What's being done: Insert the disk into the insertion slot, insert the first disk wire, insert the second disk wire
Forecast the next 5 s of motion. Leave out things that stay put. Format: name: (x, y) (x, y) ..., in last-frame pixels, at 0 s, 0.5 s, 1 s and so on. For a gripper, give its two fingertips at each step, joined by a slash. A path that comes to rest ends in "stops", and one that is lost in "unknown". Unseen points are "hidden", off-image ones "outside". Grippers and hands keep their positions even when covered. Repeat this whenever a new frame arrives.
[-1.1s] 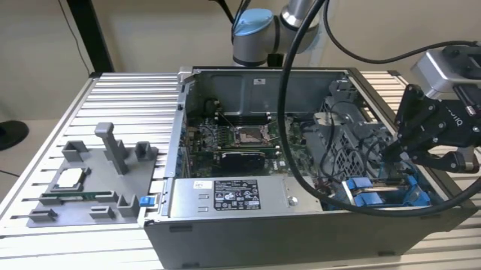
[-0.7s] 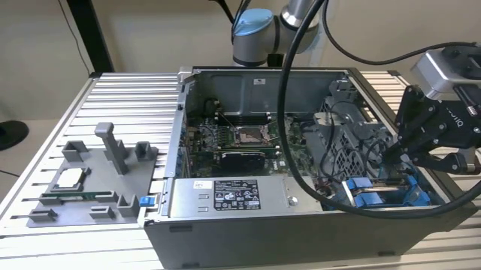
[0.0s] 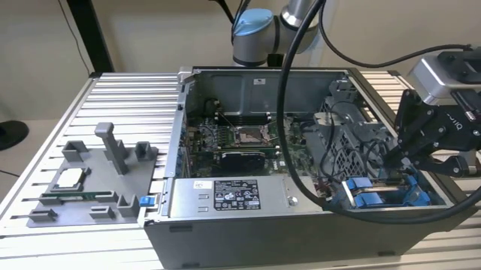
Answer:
gripper: (390, 161)/(390, 161) (390, 163)/(390, 163) (388, 166)/(388, 166) (387, 168)/(387, 168) (388, 169)/(388, 169) stops

